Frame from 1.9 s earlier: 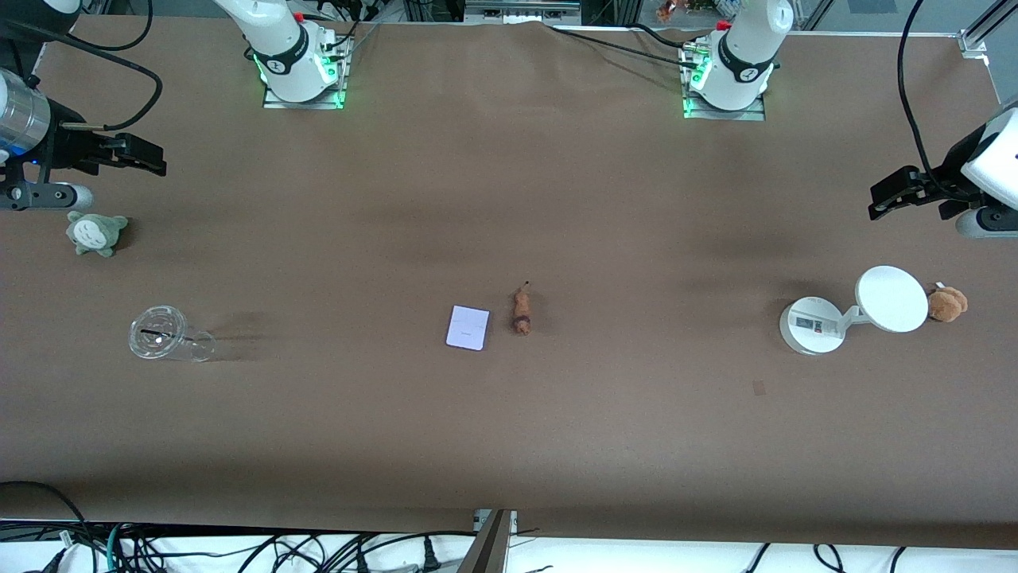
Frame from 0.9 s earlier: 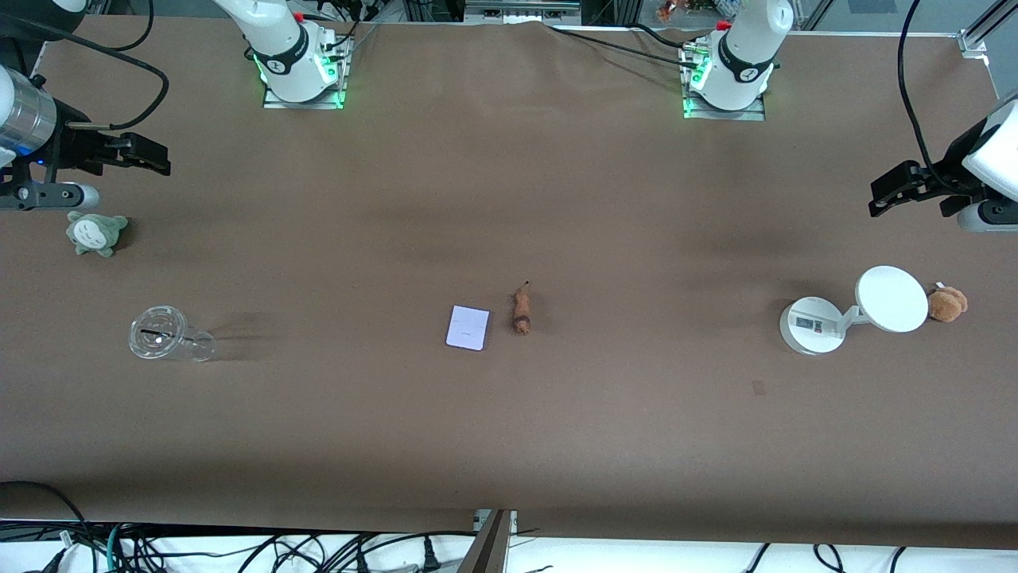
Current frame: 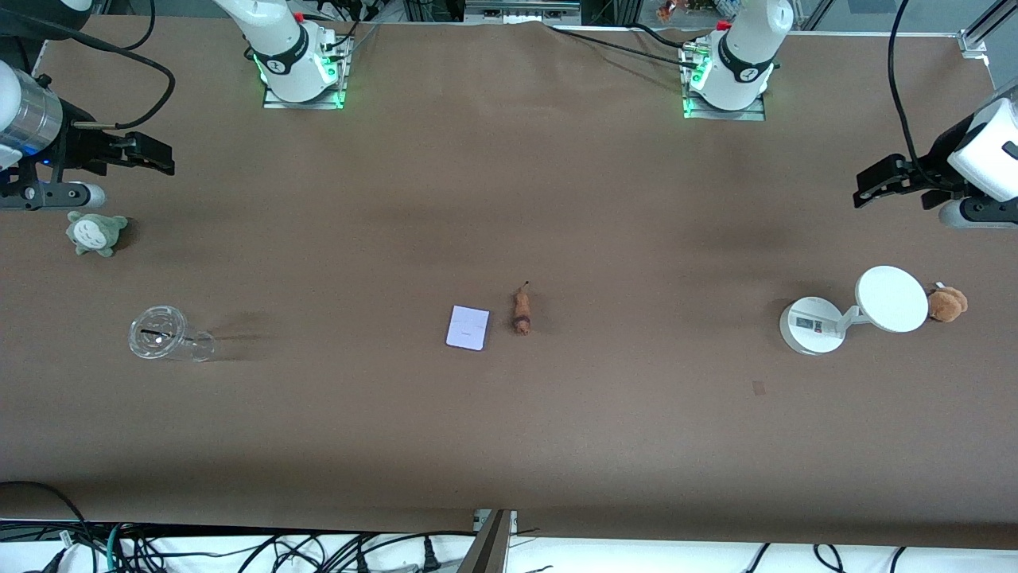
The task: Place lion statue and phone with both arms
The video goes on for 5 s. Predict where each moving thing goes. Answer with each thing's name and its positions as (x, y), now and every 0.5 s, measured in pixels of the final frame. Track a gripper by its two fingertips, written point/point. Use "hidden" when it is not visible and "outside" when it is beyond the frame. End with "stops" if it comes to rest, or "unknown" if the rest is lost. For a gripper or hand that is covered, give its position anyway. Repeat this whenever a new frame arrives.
robot's left gripper: (858, 201)/(921, 202) (751, 233)/(805, 228) (644, 267)/(689, 256) (526, 278)/(567, 264) (508, 308)/(549, 297) (497, 311)/(538, 301) (501, 325)/(540, 316) (506, 326)/(529, 321) (524, 321)/(540, 318) (595, 344)/(613, 340) (673, 348)/(692, 346)

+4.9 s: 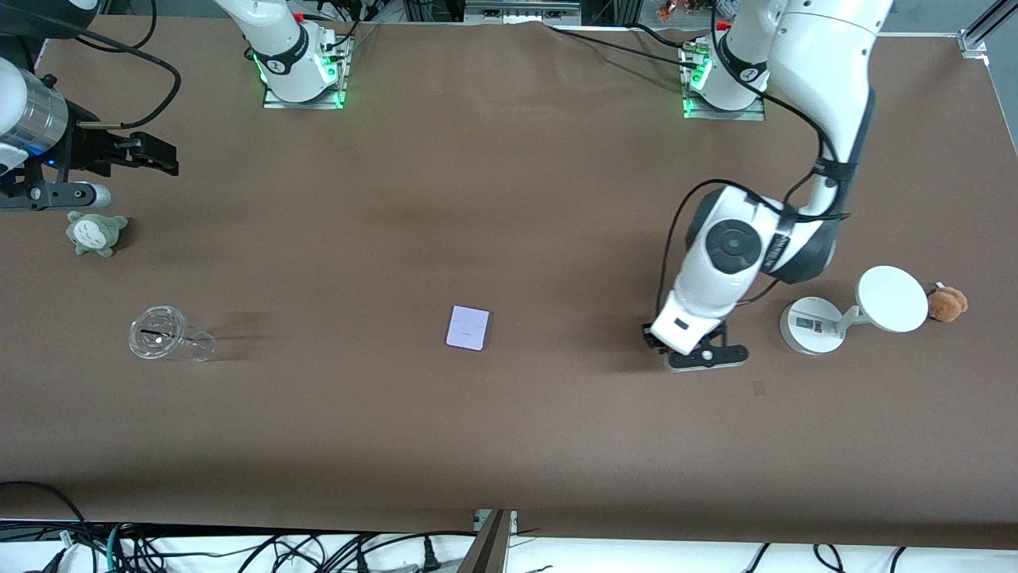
lavender folded phone: (468, 328) (468, 328) (468, 328) (468, 328) (468, 328) (468, 328) (468, 328) (468, 328) (468, 328) (469, 328) (434, 336)
robot's left gripper: (661, 349)/(680, 347) (722, 353)/(739, 352) (734, 352)/(751, 350) (722, 349)/(739, 347) (714, 350)/(747, 346) (719, 335)/(765, 331) (777, 274)/(837, 266) (835, 231)/(901, 226) (854, 231)/(921, 229) (850, 224)/(918, 227) (858, 221)/(925, 223)
robot's right gripper: (112, 171)/(174, 170) (185, 205)/(243, 204) (298, 256)/(350, 259) (382, 282)/(427, 286) (415, 312)/(457, 313) (442, 323)/(484, 323) (442, 331)/(483, 331) (444, 339)/(484, 339) (447, 339)/(487, 339) (450, 340)/(487, 340) (413, 341)/(450, 340)

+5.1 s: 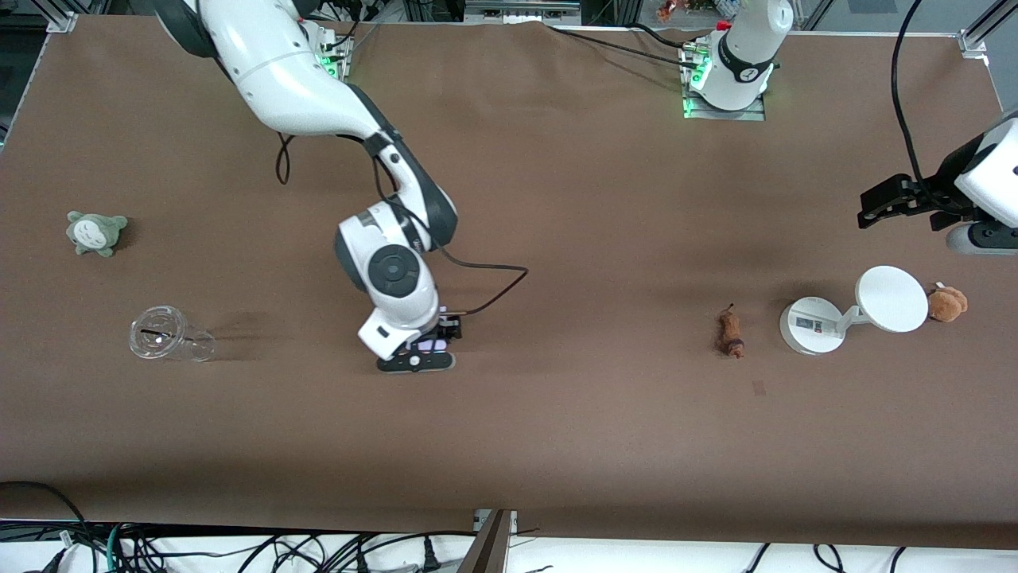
lavender folded phone: (429, 337) (375, 342) (320, 346) (267, 350) stops
robot's left gripper: (862, 221)/(929, 223) (887, 223)/(954, 222) (885, 242)/(951, 241) (872, 249)/(938, 249) (848, 216)/(917, 221) (858, 213)/(925, 214) (848, 216)/(916, 216) (855, 222)/(925, 223) (858, 222)/(927, 223) (855, 222)/(924, 223) (848, 222)/(916, 224)
robot's right gripper: (405, 341)/(443, 339) (331, 342)/(372, 334) (281, 349)/(320, 342) (251, 361)/(288, 355) (247, 369)/(284, 362) (243, 370)/(282, 363) (235, 370)/(278, 363) (194, 343)/(244, 335) (132, 247)/(192, 242) (98, 189)/(163, 186) (113, 182)/(175, 179)

